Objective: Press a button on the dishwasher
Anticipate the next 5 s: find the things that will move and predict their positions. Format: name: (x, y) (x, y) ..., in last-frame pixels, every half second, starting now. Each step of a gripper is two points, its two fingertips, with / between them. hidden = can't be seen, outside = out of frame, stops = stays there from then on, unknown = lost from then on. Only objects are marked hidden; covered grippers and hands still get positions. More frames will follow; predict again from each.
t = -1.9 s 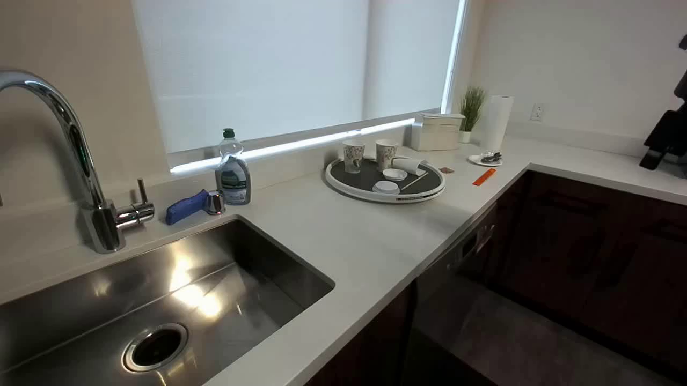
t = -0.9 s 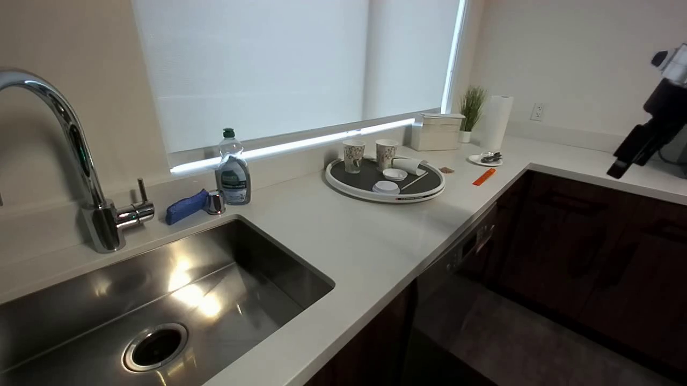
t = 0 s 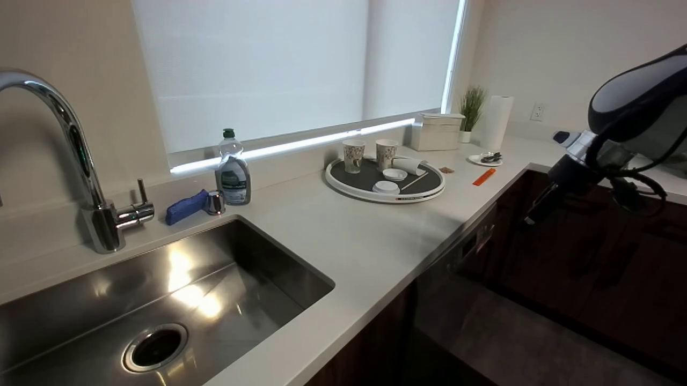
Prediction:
gripper: (524, 220)/(519, 230) (524, 231)/(516, 240) (515, 253)/(503, 258) (501, 267)/(486, 273) (484, 272)/(469, 278) (468, 272)/(463, 275) (464, 274)/(464, 274) (463, 272)/(463, 272) (462, 271)/(462, 271) stops

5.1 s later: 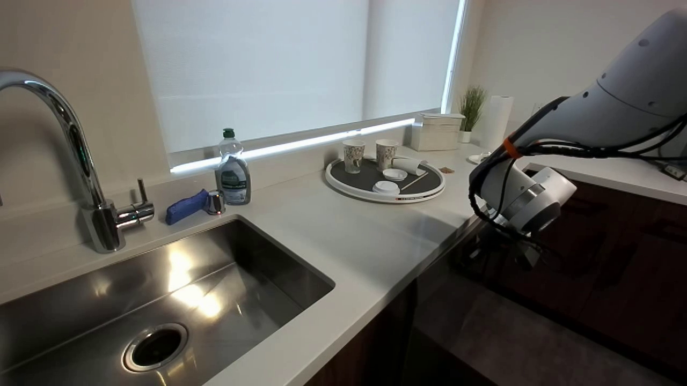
gripper: (457, 270)/(457, 270) (457, 270)/(457, 270) (457, 270)/(456, 270) (456, 270)/(456, 270) (456, 270)/(456, 270) (456, 270)/(456, 270) (457, 270)/(457, 270) (468, 278)/(468, 278) (483, 277)/(480, 279) (502, 266)/(491, 274) (514, 250)/(497, 261)

